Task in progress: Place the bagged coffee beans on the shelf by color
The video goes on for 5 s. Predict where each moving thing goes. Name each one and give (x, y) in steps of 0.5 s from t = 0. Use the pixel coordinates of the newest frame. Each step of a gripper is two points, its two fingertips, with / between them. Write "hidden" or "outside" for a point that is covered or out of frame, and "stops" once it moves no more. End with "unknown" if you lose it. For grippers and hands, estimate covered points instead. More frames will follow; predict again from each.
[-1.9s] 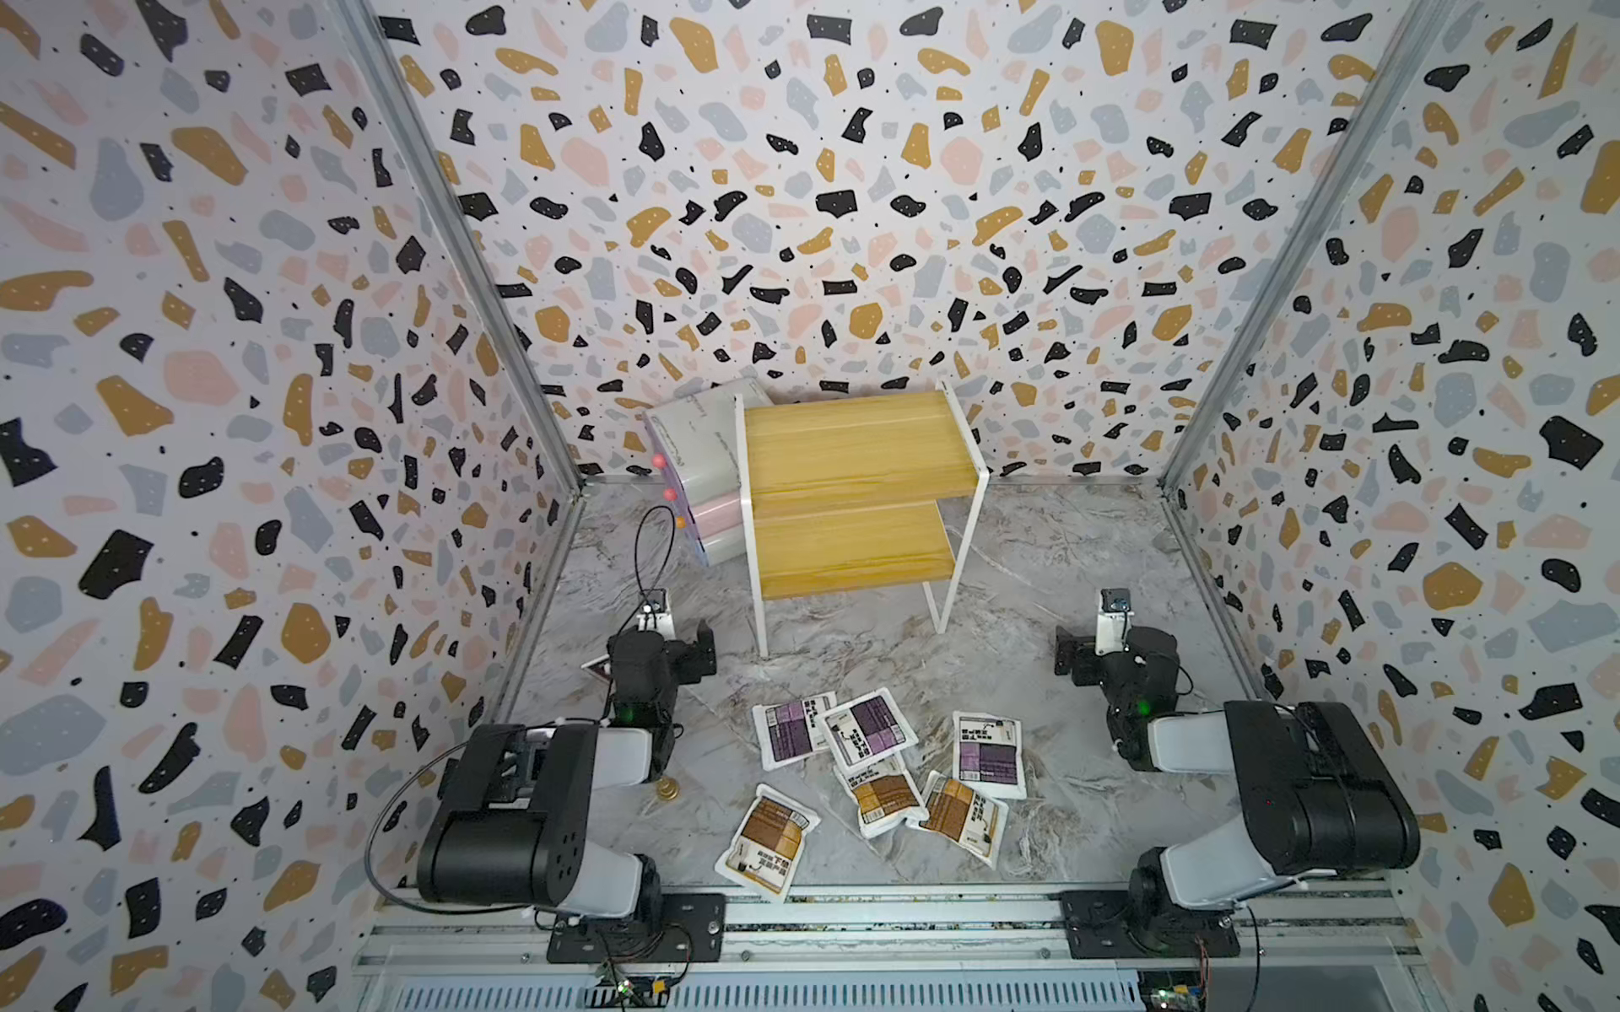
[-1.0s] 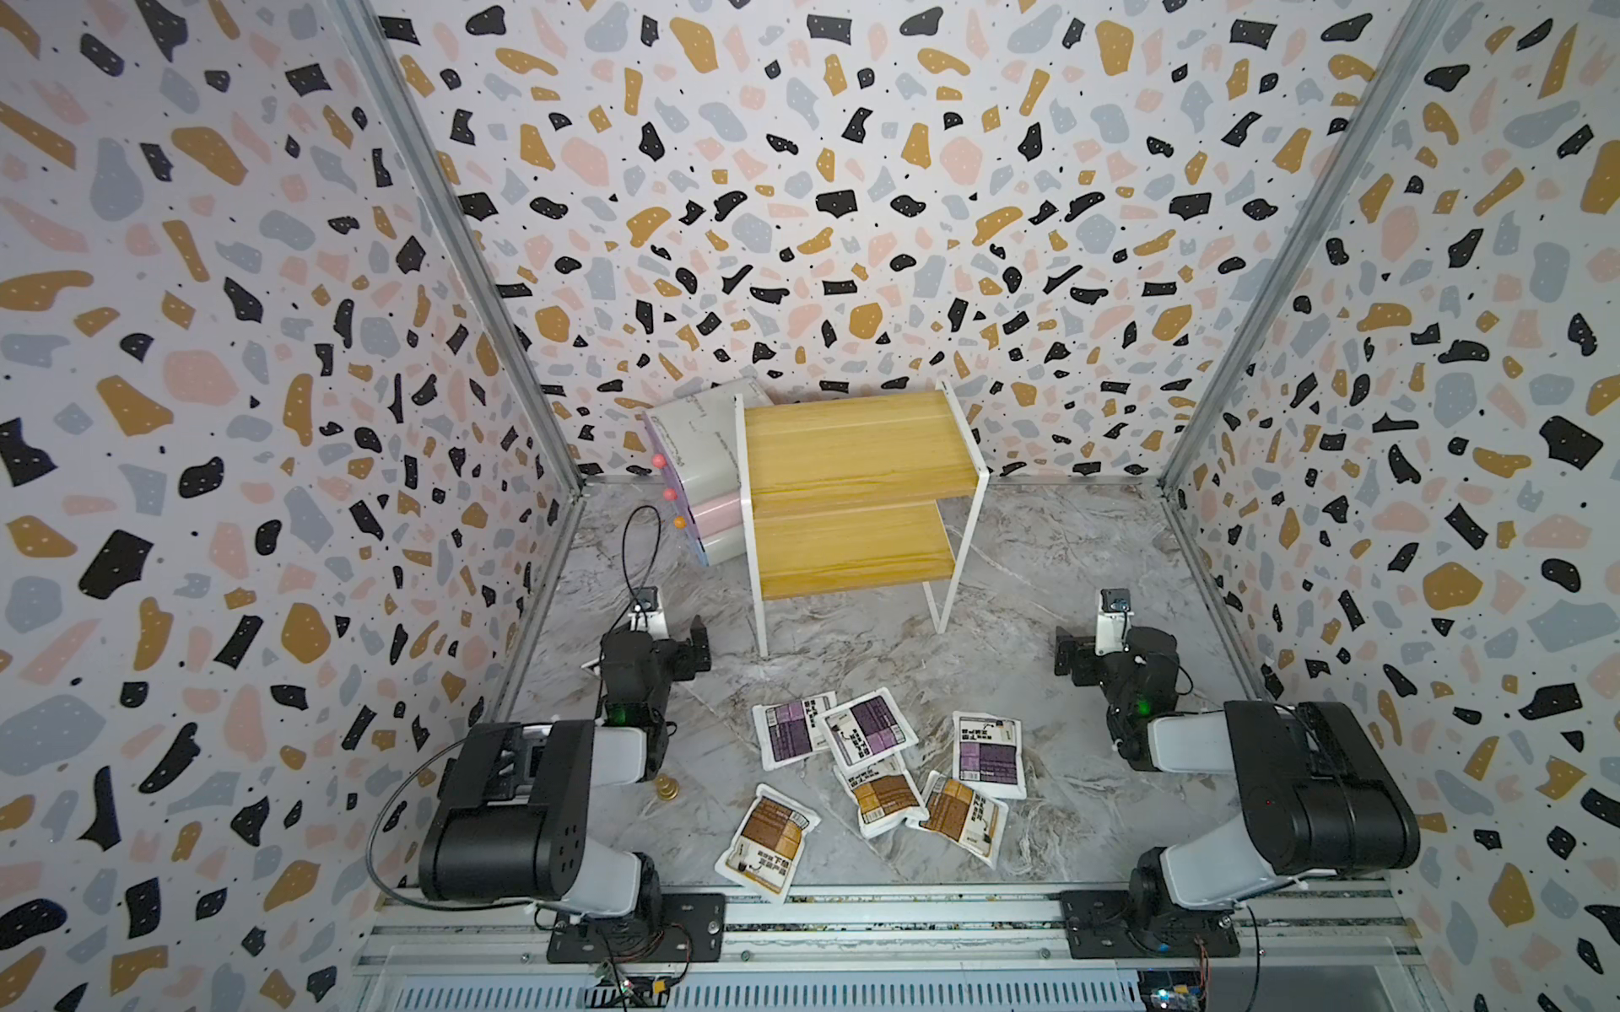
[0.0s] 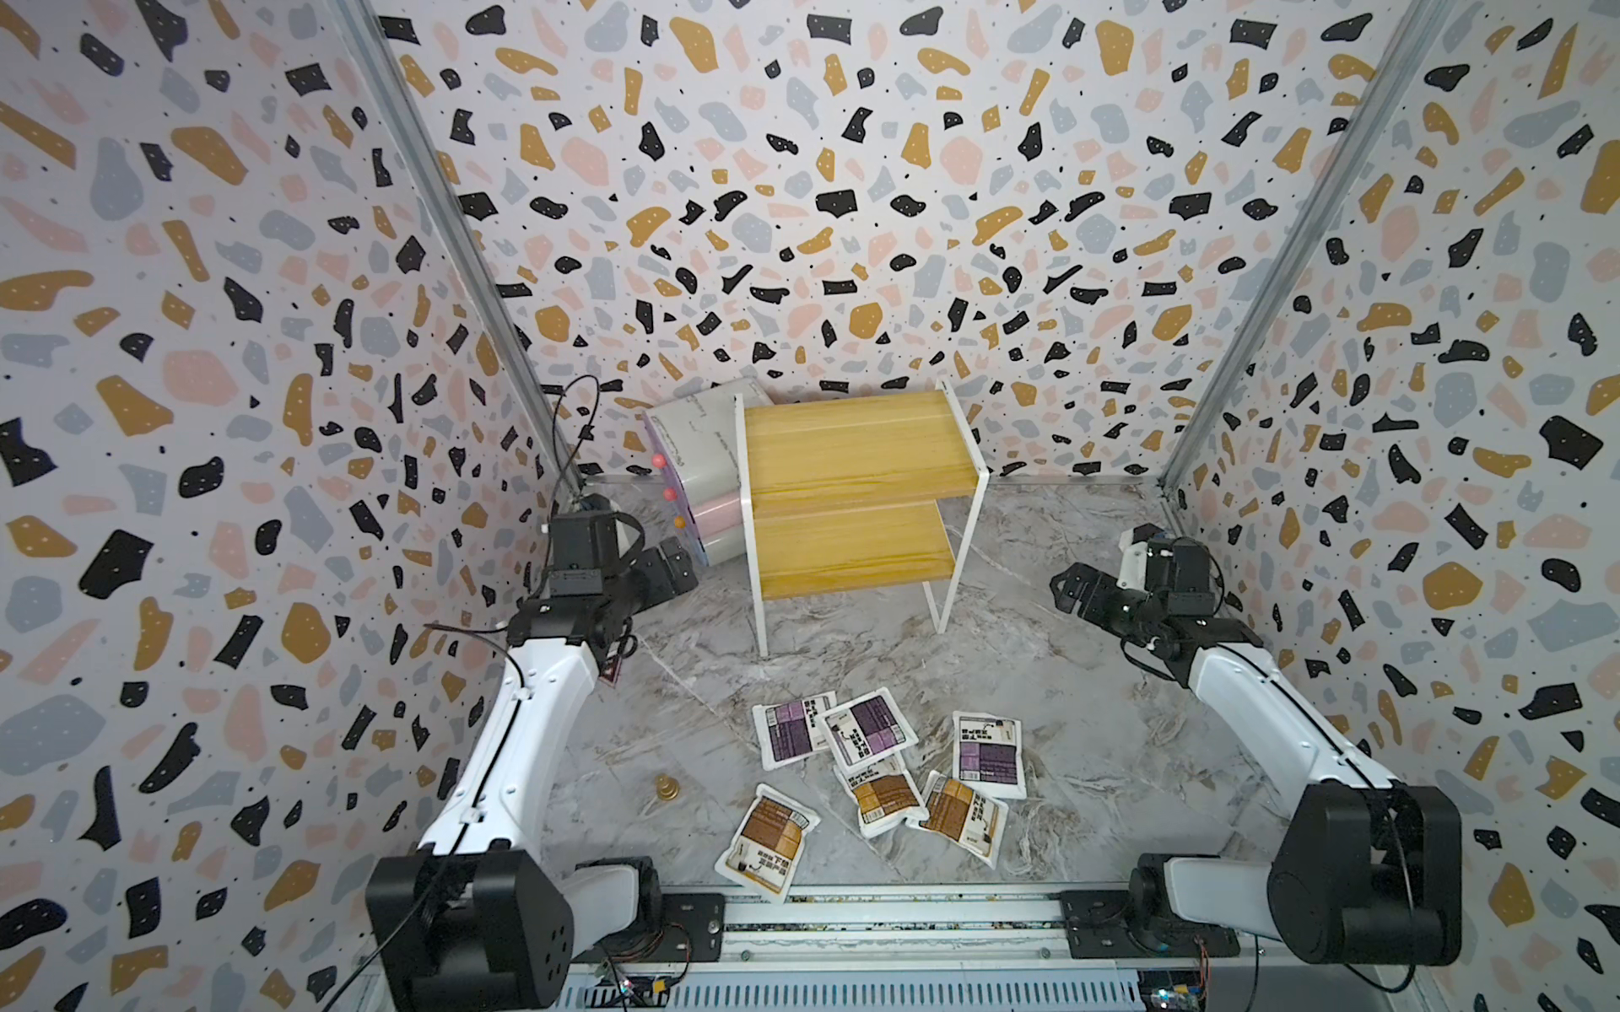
purple coffee bag: (987, 754) (987, 754) (987, 754) (987, 754) (987, 754) (987, 754) (987, 754) (987, 754) (987, 754) (987, 751) (1012, 726)
left gripper: (673, 536)/(696, 572) (729, 627)/(757, 665) (764, 665)/(792, 688) (794, 697)/(815, 722) (816, 697)/(838, 721) (836, 702)/(855, 727) (836, 706)/(855, 730) (833, 712)/(852, 734) stops
right gripper: (1050, 587)/(1078, 562) (1043, 627)/(1078, 600) (1002, 665)/(1040, 625) (1011, 729)/(1045, 686) (1000, 741)/(1033, 696) (1001, 757)/(1030, 710) (1002, 763)/(1026, 715) (1003, 764)/(1023, 719) (1010, 767)/(1023, 736) (1011, 774)/(1019, 756) (1018, 748)/(1026, 737)

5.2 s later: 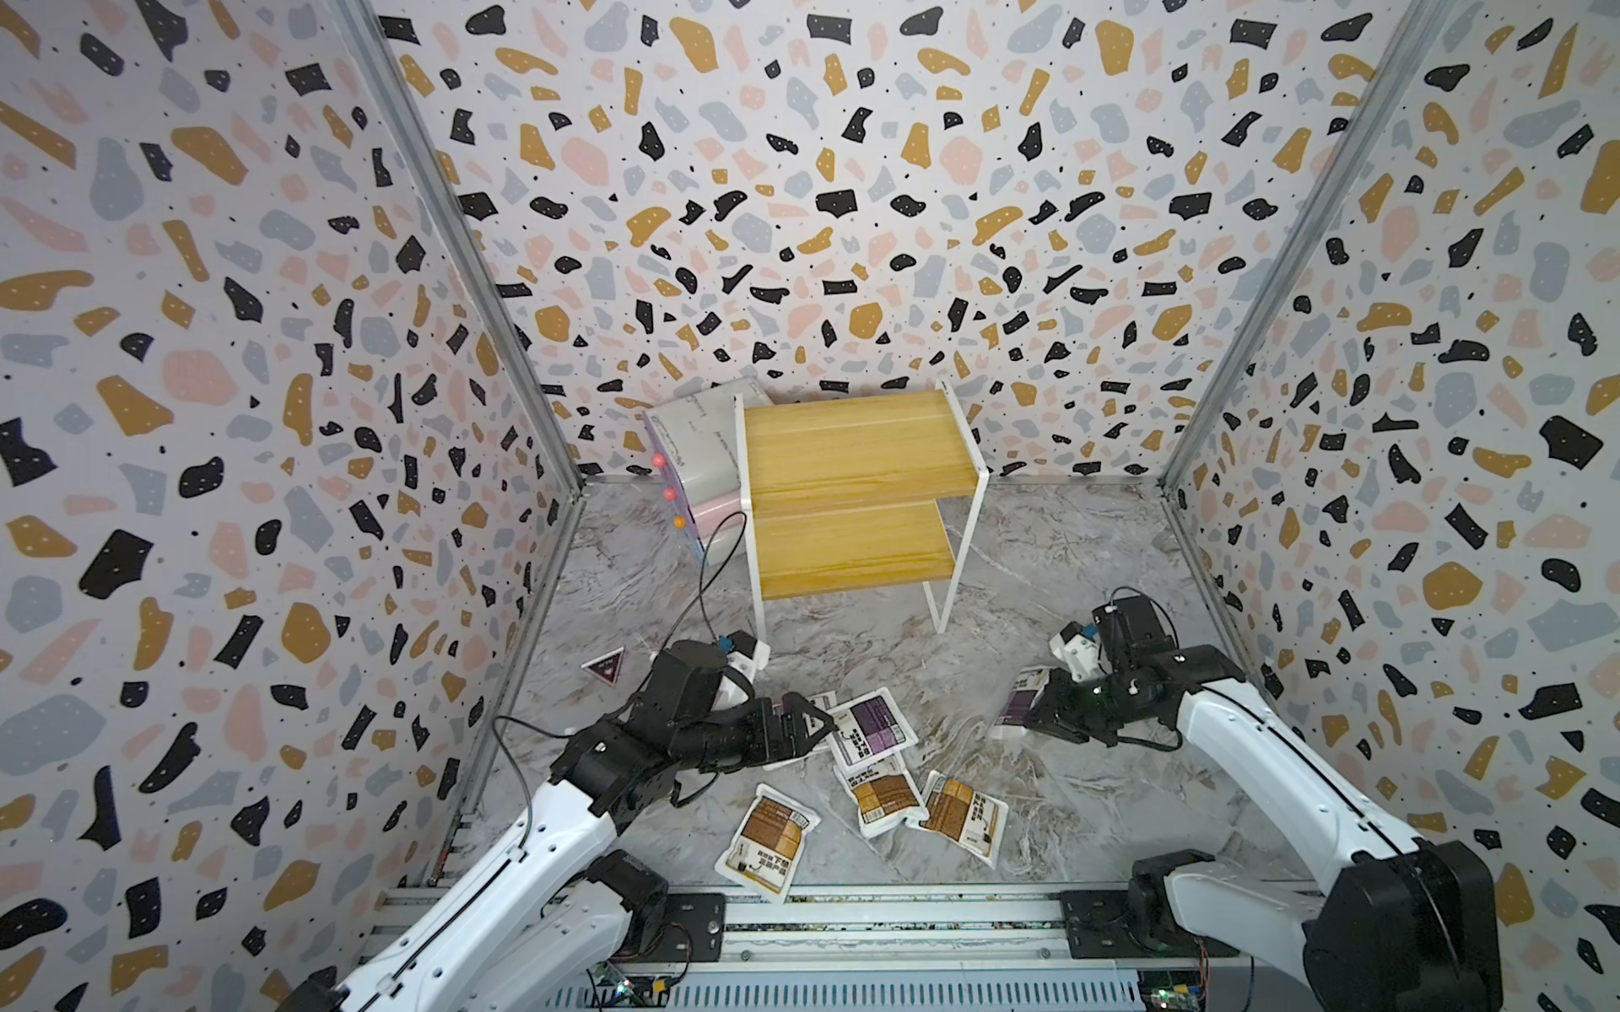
purple coffee bag: (1033, 706) (1042, 599) (1032, 472) (1015, 425) (1010, 430) (1006, 433) (1007, 433) (1011, 434) (1011, 436) (1020, 469) (1027, 512)
left gripper: (818, 706)/(835, 726) (796, 653)/(814, 666) (781, 620)/(797, 633) (773, 580)/(787, 598) (774, 544)/(787, 562) (766, 527)/(784, 540) (768, 538)/(784, 551) (787, 554)/(805, 569) (796, 566)/(812, 583) (784, 576)/(799, 592) (776, 533)/(793, 553)
right gripper: (1025, 724)/(1033, 713) (1042, 632)/(1047, 622) (1034, 515)/(1039, 508) (1020, 466)/(1025, 458) (1016, 468)/(1021, 460) (1014, 471)/(1019, 463) (1015, 472)/(1020, 464) (1019, 473)/(1024, 466) (1019, 475)/(1024, 468) (1029, 511)/(1034, 504) (1037, 554)/(1043, 546)

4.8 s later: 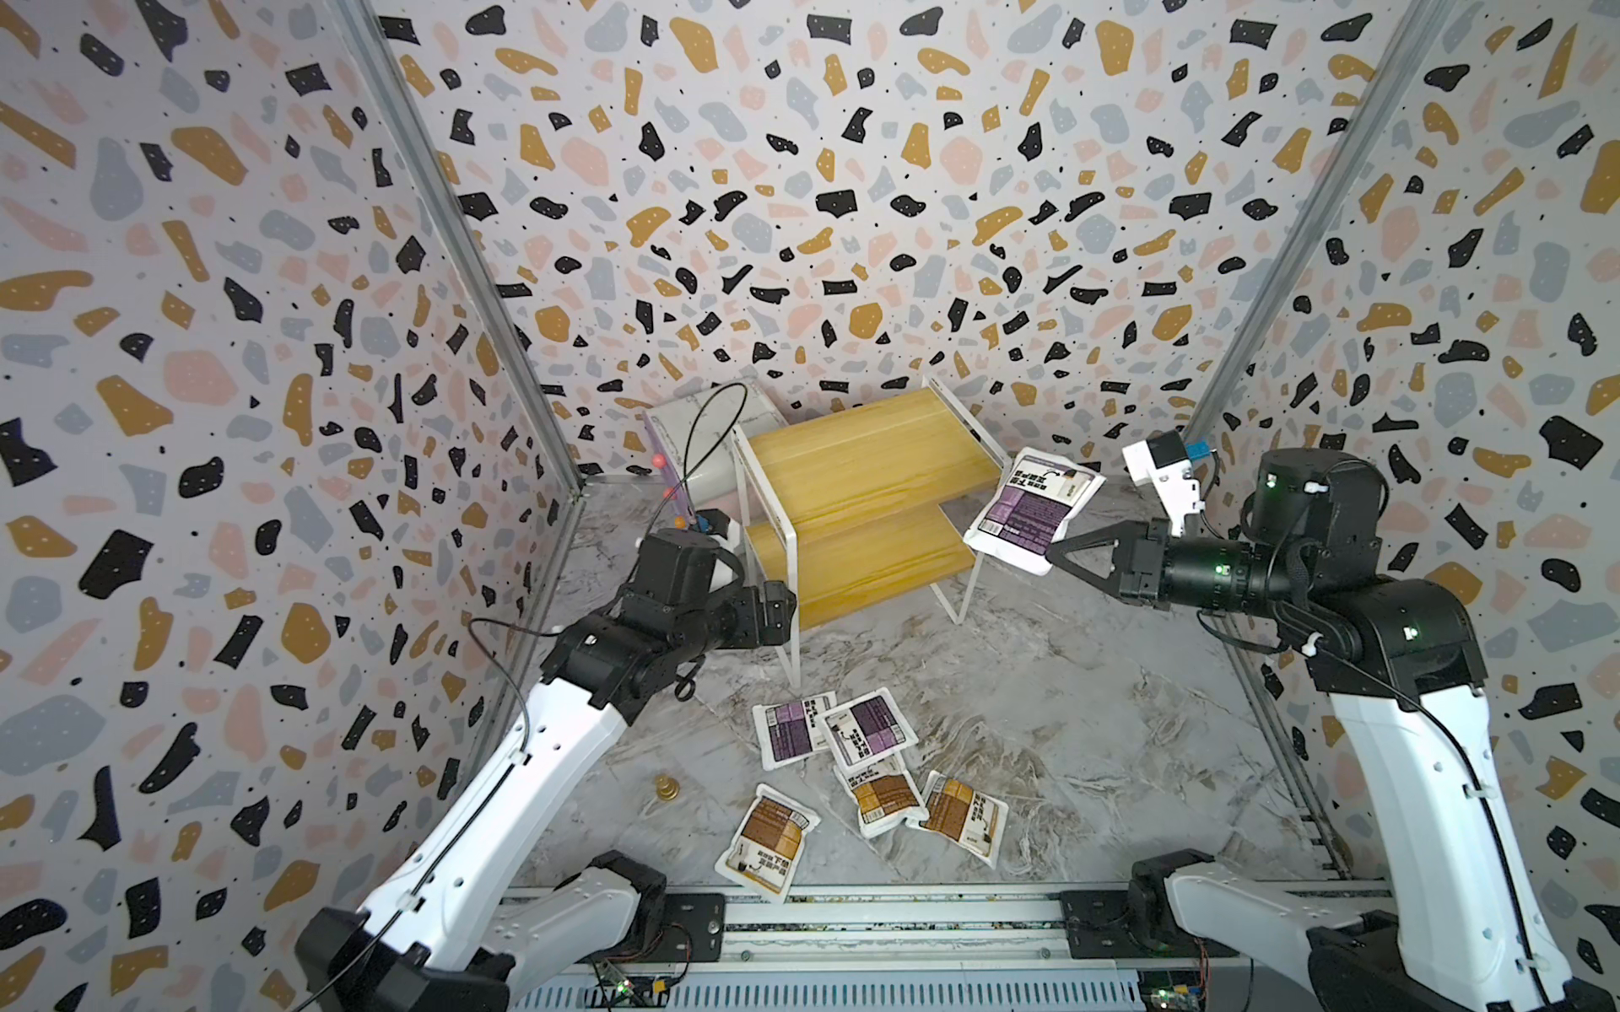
purple coffee bag: (1033, 509) (1021, 516) (1026, 513) (1027, 509) (1025, 506) (1025, 495) (1012, 476) (958, 454) (909, 458) (882, 478) (856, 499)
left gripper: (782, 582)/(797, 600) (768, 468)/(789, 490) (786, 466)/(800, 491) (809, 482)/(782, 520) (809, 499)/(795, 514) (819, 502)/(808, 516) (829, 503)/(819, 516) (833, 502)/(823, 516) (830, 500)/(820, 524) (817, 504)/(803, 535) (805, 508)/(786, 547)
right gripper: (1043, 554)/(1048, 546) (1030, 554)/(1036, 546) (1033, 553)/(1038, 545) (1035, 549)/(1040, 541) (1033, 547)/(1038, 539) (1033, 535)/(1038, 528) (1023, 518)/(1028, 511) (972, 491)/(977, 484) (935, 484)/(936, 473) (925, 492)/(919, 478) (916, 499)/(902, 482)

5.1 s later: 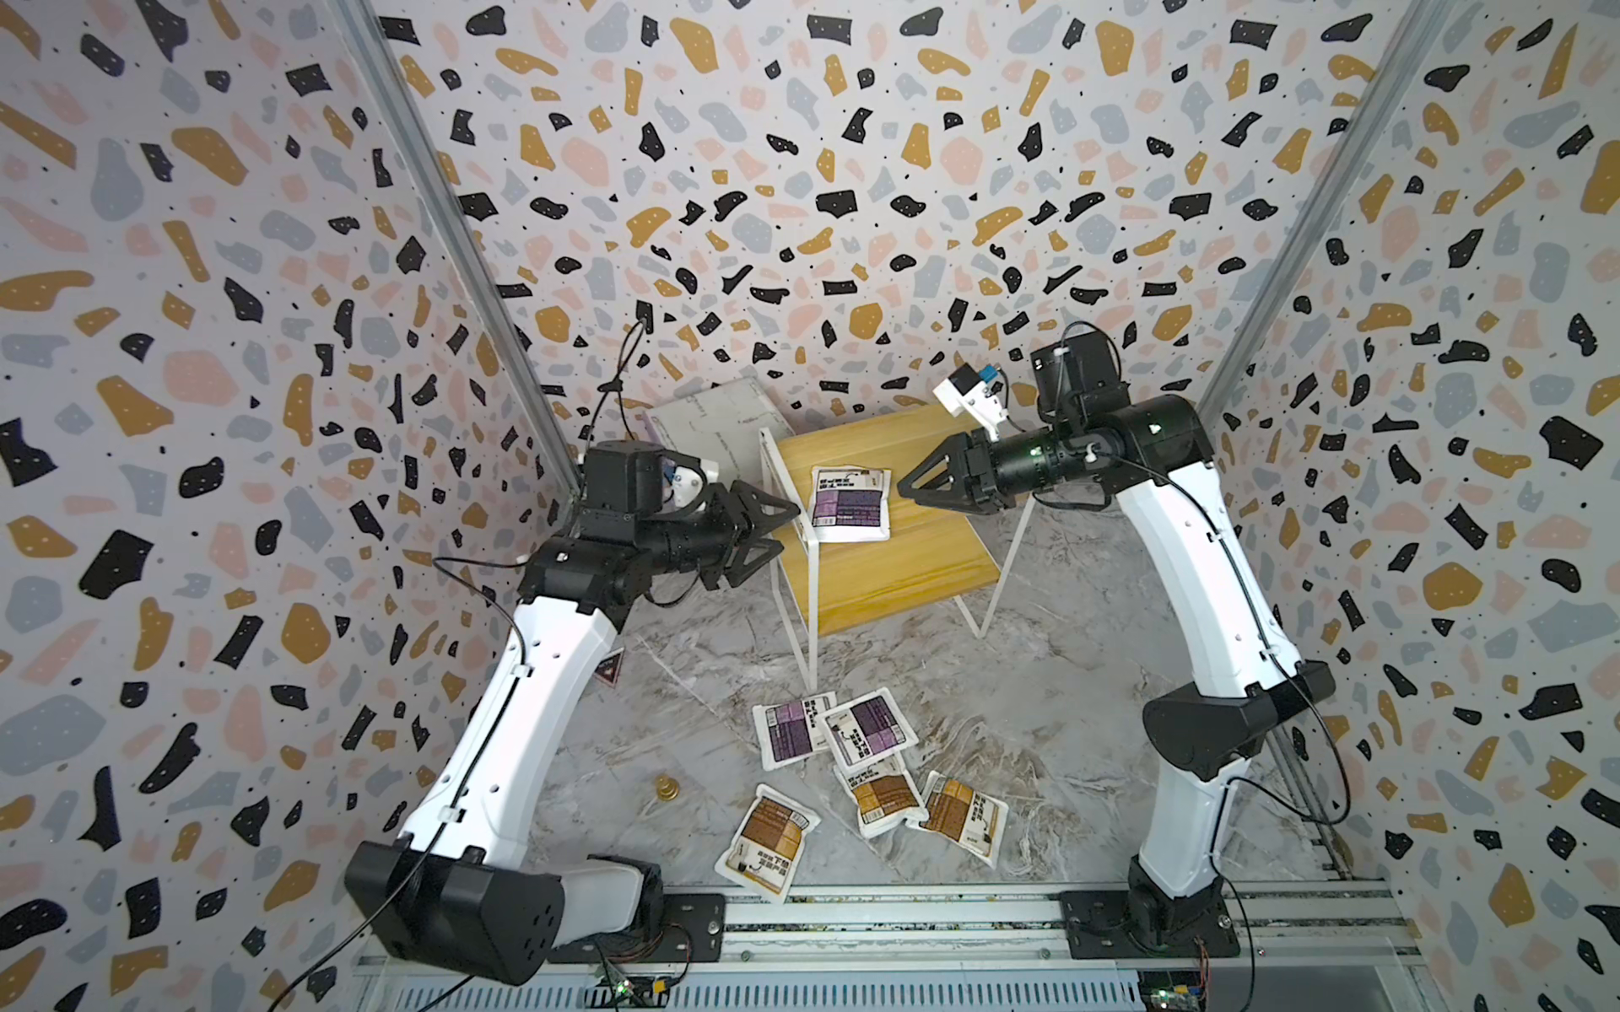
purple coffee bag: (850, 503) (850, 503) (850, 503) (835, 517) (832, 520) (831, 521) (830, 521) stops
left gripper: (802, 509)/(782, 549) (802, 509)/(782, 549) (807, 504)/(786, 545) (805, 503)/(785, 542) (773, 494)/(771, 524) (736, 482)/(755, 505) (724, 514)/(751, 532) (726, 535)/(753, 553) (728, 540)/(754, 560) (732, 605)/(756, 624) (759, 713)/(747, 748)
right gripper: (914, 501)/(899, 483) (1012, 472)/(1003, 454) (994, 479)/(985, 466) (1001, 520)/(991, 507) (966, 527)/(956, 514) (923, 528)/(915, 514) (895, 541)/(871, 524) (879, 536)/(848, 518) (865, 519)/(837, 501) (915, 584)/(897, 567) (967, 714)/(954, 696)

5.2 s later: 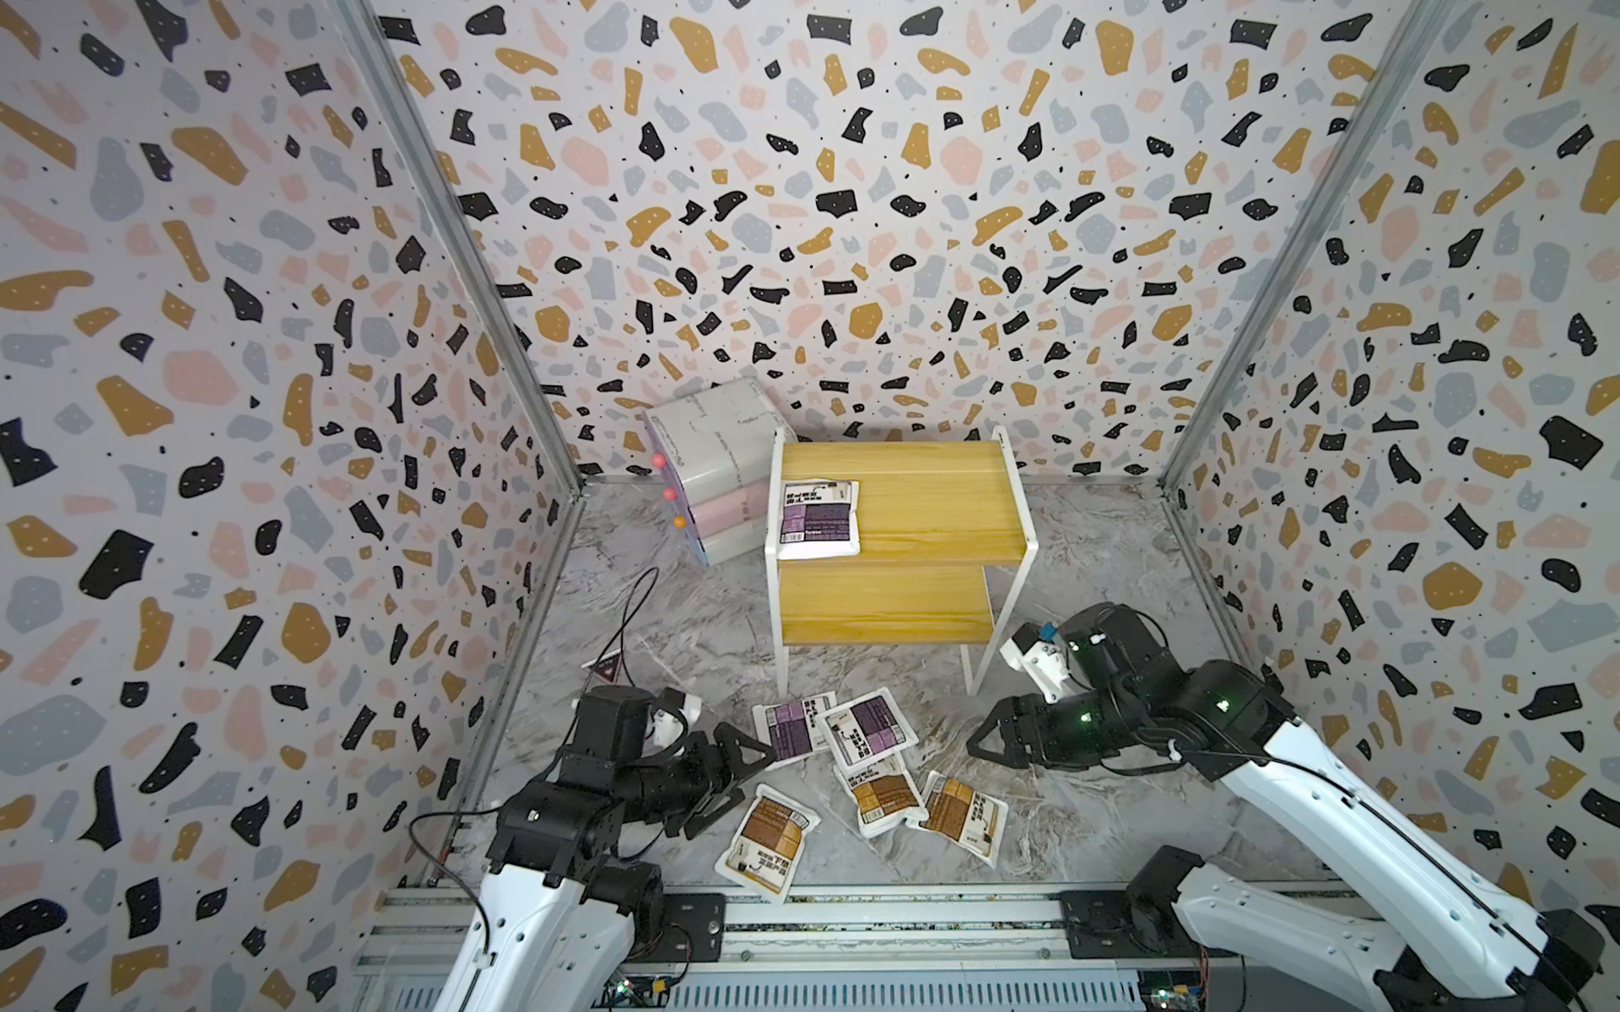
purple coffee bag: (866, 729) (866, 729) (866, 729) (866, 729) (866, 729) (866, 729) (864, 727) (865, 710) (877, 712) (898, 727) (918, 692)
left gripper: (772, 751)/(742, 794) (802, 758)/(772, 797) (826, 752)/(800, 785) (839, 742)/(817, 764) (845, 744)/(828, 762) (856, 741)/(843, 754) (850, 741)/(841, 750) (849, 726)/(843, 734) (855, 727)/(851, 735) (862, 738)/(858, 747) (868, 712)/(857, 726)
right gripper: (980, 762)/(967, 744) (971, 776)/(956, 761) (955, 767)/(940, 752) (946, 756)/(931, 741) (942, 751)/(926, 736) (949, 754)/(934, 739) (949, 752)/(934, 737) (952, 749)/(937, 732) (960, 745)/(944, 729) (964, 739)/(952, 721) (962, 701)/(954, 683)

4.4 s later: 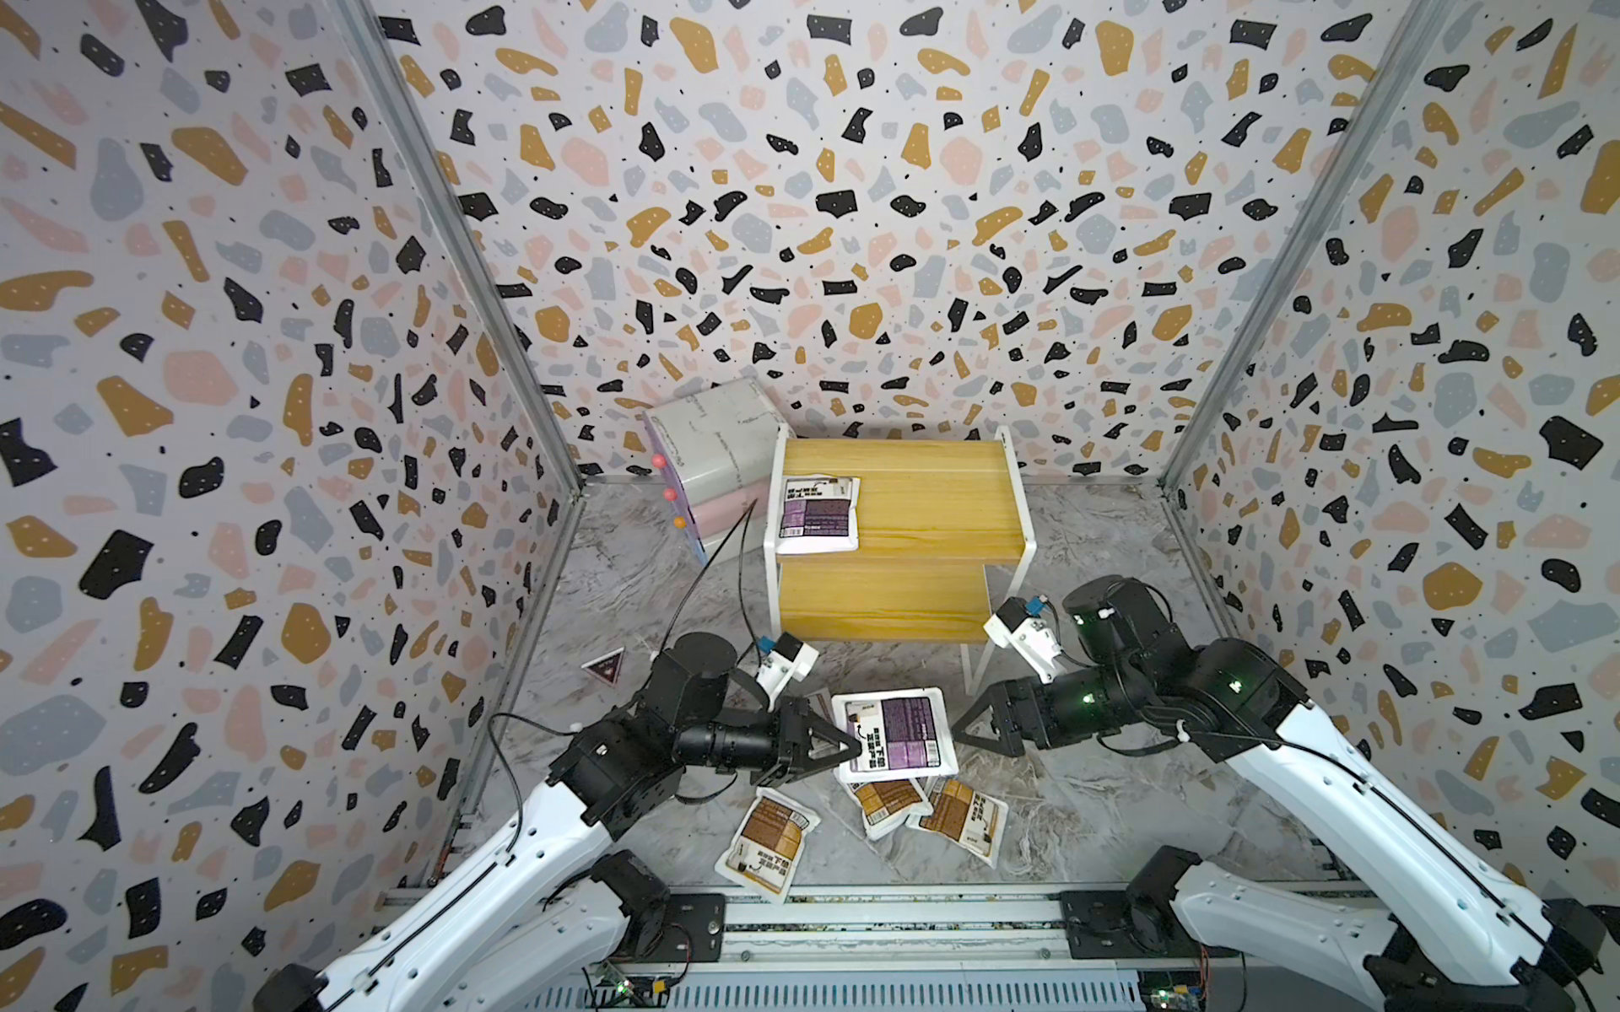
purple coffee bag: (894, 734) (914, 699) (935, 664) (971, 582) (950, 555) (930, 528) (910, 503) (901, 510) (905, 535) stops
left gripper: (861, 744)/(858, 751) (867, 717)/(857, 730) (873, 690)/(856, 708) (864, 622)/(854, 637) (883, 583)/(874, 599) (901, 545)/(893, 560) (911, 510)/(904, 523) (895, 511)/(891, 518) (895, 532)/(892, 539) (892, 532)/(883, 553) (881, 521)/(856, 574)
right gripper: (964, 746)/(952, 729) (962, 708)/(954, 691) (960, 670)/(956, 653) (986, 589)/(984, 579) (965, 560)/(965, 550) (945, 531)/(946, 521) (937, 513)/(937, 499) stops

